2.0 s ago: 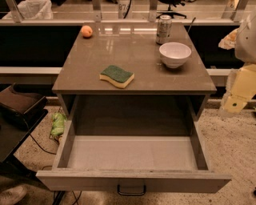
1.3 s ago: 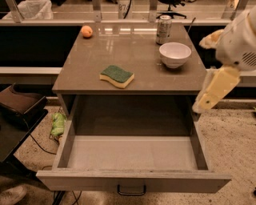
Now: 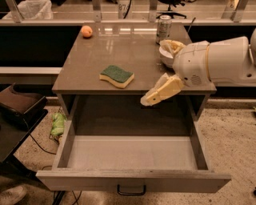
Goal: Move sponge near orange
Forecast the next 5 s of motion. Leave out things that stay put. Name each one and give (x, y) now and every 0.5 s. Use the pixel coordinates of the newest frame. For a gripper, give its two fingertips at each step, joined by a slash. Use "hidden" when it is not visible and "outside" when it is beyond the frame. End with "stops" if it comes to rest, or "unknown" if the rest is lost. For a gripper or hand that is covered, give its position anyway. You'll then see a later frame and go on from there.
robot gripper with yellow fingers: (143, 102)/(161, 42) (129, 103)/(148, 50) (114, 103)/(133, 58) (109, 98)/(127, 61) (108, 92)/(122, 66) (108, 92)/(120, 67) (107, 92)/(118, 68) (107, 92)/(117, 68) (107, 92)/(117, 68) (107, 92)/(117, 68) (107, 93)/(118, 66)

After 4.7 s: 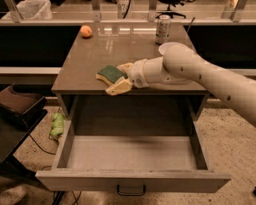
robot gripper with yellow fingers: (107, 92)/(117, 68) (106, 94)/(119, 65) (106, 97)/(122, 63) (105, 99)/(123, 61) (103, 96)/(122, 58) (100, 94)/(120, 54) (100, 93)/(121, 53) (101, 90)/(121, 53) (101, 88)/(118, 58) (102, 80)/(111, 63) (103, 76)/(110, 64)

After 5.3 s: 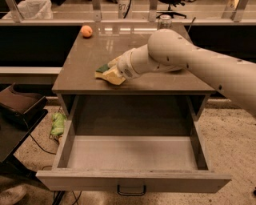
robot gripper with yellow fingers: (103, 74)/(108, 65) (103, 75)/(108, 65) (101, 78)/(107, 66) (99, 82)/(107, 66) (96, 94)/(116, 55) (96, 93)/(117, 54) (95, 86)/(118, 52) (95, 86)/(118, 52) (95, 86)/(118, 53) (97, 82)/(113, 60) (98, 78)/(108, 64)

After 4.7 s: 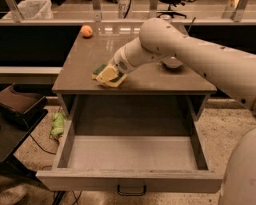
green and yellow sponge: (109, 76) (109, 76) (111, 69) (114, 58) (118, 48) (118, 32) (116, 27) (116, 23) (119, 16) (120, 15) (117, 19)
robot gripper with yellow fingers: (98, 80)/(109, 62) (99, 77)/(107, 64) (101, 70)/(108, 58) (103, 59)/(111, 48) (105, 49)/(113, 38) (105, 32)/(113, 22) (104, 27)/(112, 17) (104, 22)/(112, 13) (109, 12)/(115, 5) (110, 11)/(116, 5) (106, 15)/(113, 9)

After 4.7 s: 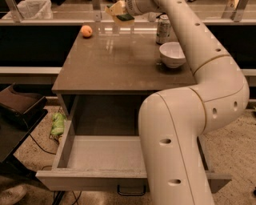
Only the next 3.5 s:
green and yellow sponge: (120, 15) (115, 20) (110, 25) (107, 30) (108, 32) (107, 34) (105, 37) (104, 40)
robot gripper with yellow fingers: (110, 11)/(116, 5) (104, 17)/(111, 11) (99, 23)/(106, 17) (95, 28)/(103, 22) (96, 30)/(104, 24) (95, 32)/(102, 25) (91, 34)/(104, 25) (88, 37)/(106, 24)

